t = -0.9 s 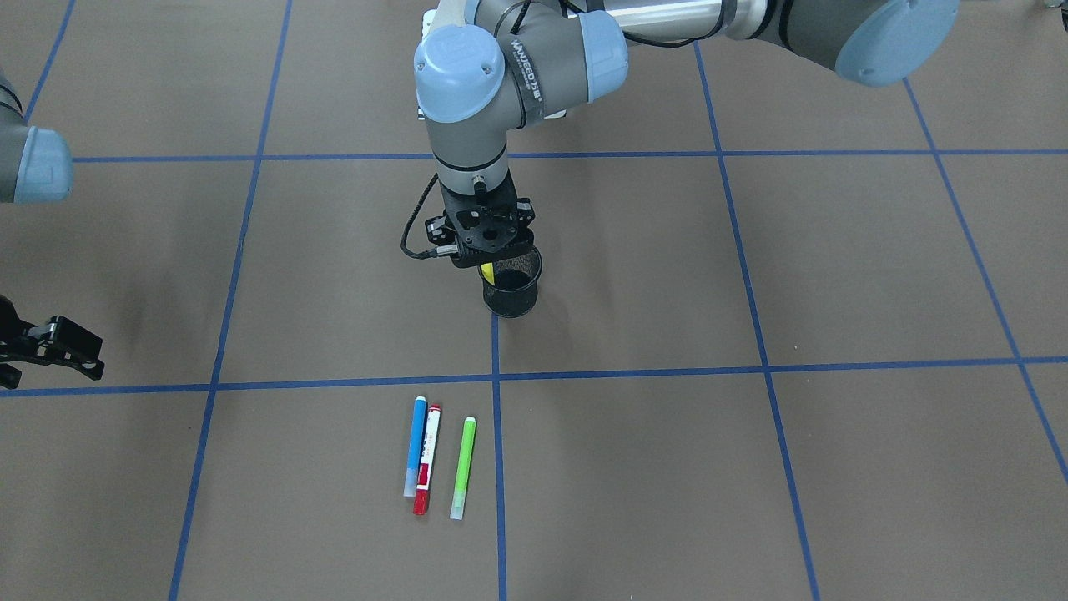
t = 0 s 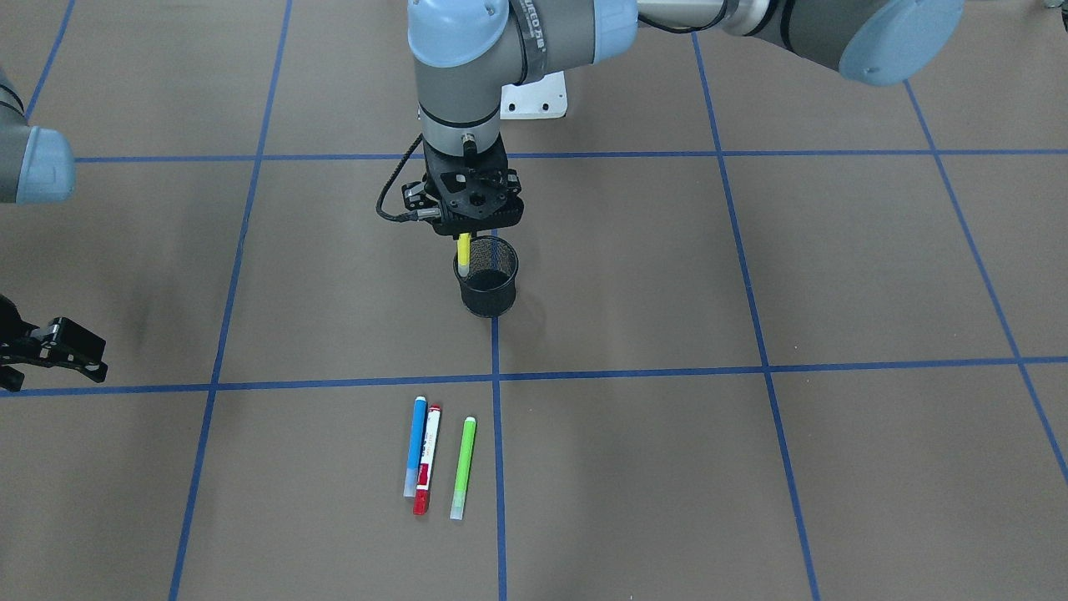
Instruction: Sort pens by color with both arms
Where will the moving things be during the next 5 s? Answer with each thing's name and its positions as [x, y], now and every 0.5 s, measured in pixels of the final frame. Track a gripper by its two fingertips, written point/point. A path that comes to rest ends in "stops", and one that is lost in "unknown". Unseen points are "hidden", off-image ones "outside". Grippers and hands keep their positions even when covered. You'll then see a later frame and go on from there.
yellow highlighter pen: [464, 247] [484, 281] [503, 320] [512, 398] [518, 461] [515, 461] stops
robot's left gripper: [472, 229]/[459, 231] [493, 237]/[478, 239] [516, 317]/[501, 320] [524, 416]/[510, 418] [537, 437]/[525, 440] [528, 443]/[516, 446] [520, 439]/[508, 442] [528, 421]/[471, 429] [532, 402]/[461, 408] [688, 354]/[612, 354] [888, 307]/[806, 300]
robot's right gripper: [101, 375]/[24, 384] [103, 376]/[25, 384] [97, 383]/[16, 391] [90, 390]/[7, 398] [89, 392]/[6, 400] [89, 392]/[6, 399] [90, 392]/[7, 399] [92, 392]/[9, 399] [93, 393]/[9, 401] [28, 412]/outside outside

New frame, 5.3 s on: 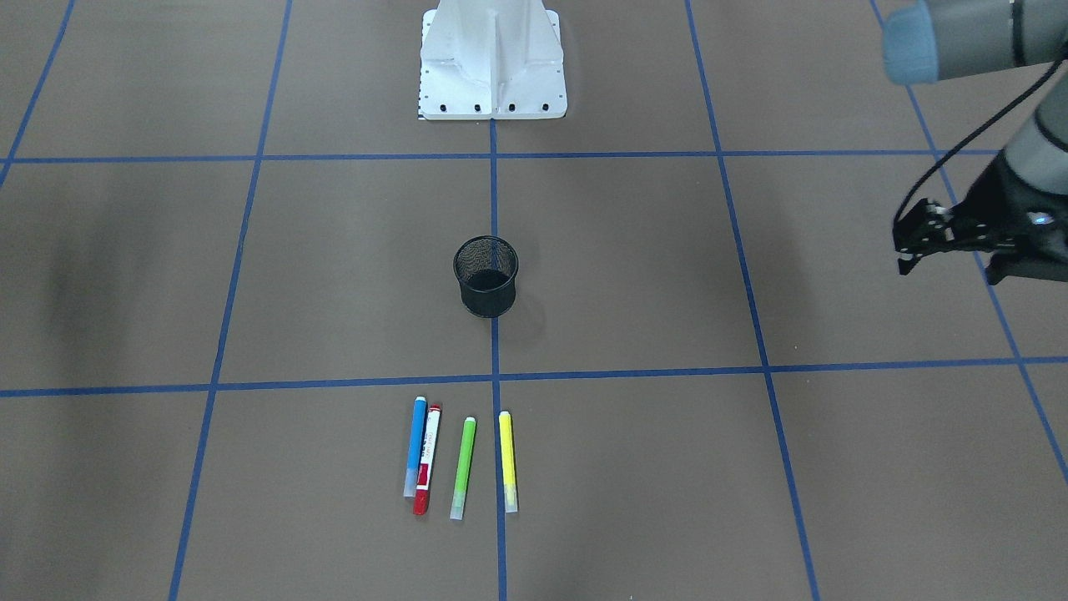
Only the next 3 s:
robot's left gripper: [1004, 273]/[922, 263] outside/[1055, 223] outside outside outside stops

